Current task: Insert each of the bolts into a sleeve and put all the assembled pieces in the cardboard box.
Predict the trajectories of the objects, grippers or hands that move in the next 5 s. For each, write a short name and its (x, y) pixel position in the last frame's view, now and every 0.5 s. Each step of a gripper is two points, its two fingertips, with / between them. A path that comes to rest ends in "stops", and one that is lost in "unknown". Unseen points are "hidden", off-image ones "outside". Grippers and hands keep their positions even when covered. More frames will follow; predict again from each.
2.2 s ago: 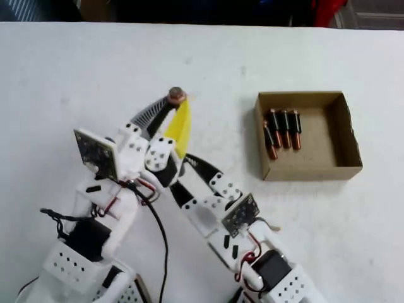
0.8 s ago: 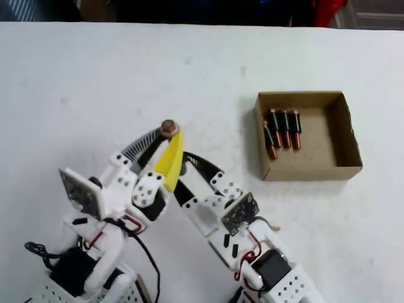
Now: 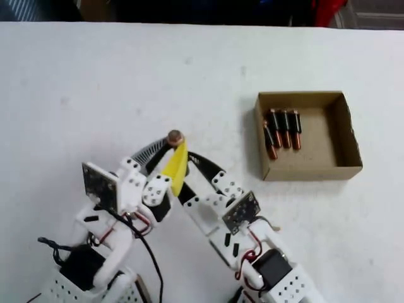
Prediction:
copper bolt: (177, 143) (179, 155) (180, 159) (182, 164) (182, 166) (182, 166) (182, 166) (182, 168) (183, 169) (184, 171) (198, 173)
black sleeve: (182, 167) (183, 169) (183, 169) (183, 169) (183, 169) (183, 169) (183, 169) (183, 170) (183, 171) (184, 173) (198, 175)
left gripper: (170, 138)/(185, 140) (171, 150)/(187, 151) (168, 145)/(190, 150) (164, 141)/(192, 149) (151, 133)/(178, 142) (100, 114)/(103, 115) (102, 137)/(105, 138) (105, 157)/(109, 157) (108, 174)/(112, 175) (110, 187)/(114, 188) (117, 197)/(122, 198)
right gripper: (170, 162)/(186, 152) (171, 163)/(186, 153) (171, 163)/(186, 153) (171, 163)/(186, 153) (171, 163)/(186, 153) (171, 163)/(186, 152) (171, 163)/(186, 152) (171, 164)/(186, 154) (171, 165)/(186, 155) (172, 167)/(187, 157) (188, 168)/(201, 160)

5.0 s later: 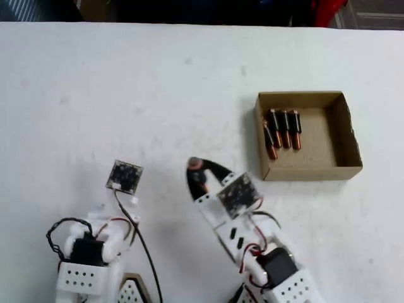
copper bolt: (198, 173) (239, 157) (261, 132) (276, 109) hidden hidden hidden hidden hidden hidden hidden
black sleeve: (198, 175) (239, 159) (257, 140) hidden hidden hidden hidden hidden hidden hidden hidden
right gripper: (188, 168)/(201, 160) (230, 151)/(246, 147) (251, 129)/(267, 125) (273, 115)/(288, 113) (294, 127)/(308, 128) (297, 127)/(313, 128) (301, 127)/(318, 128) (304, 124)/(322, 126) (304, 115)/(322, 117) (303, 113)/(321, 114) (275, 127)/(290, 125)

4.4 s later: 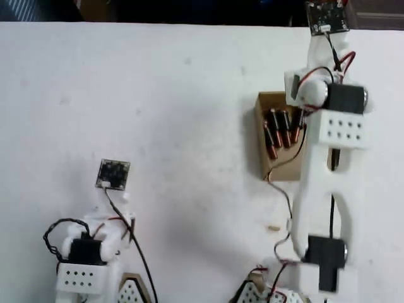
right gripper: (308, 110)/(327, 112) (281, 124)/(296, 123) (253, 139)/(266, 134) (250, 162)/(259, 159) (259, 178)/(265, 177) (265, 183)/(271, 183) (263, 196)/(269, 196) (268, 205)/(274, 205) (269, 208)/(275, 208) stops

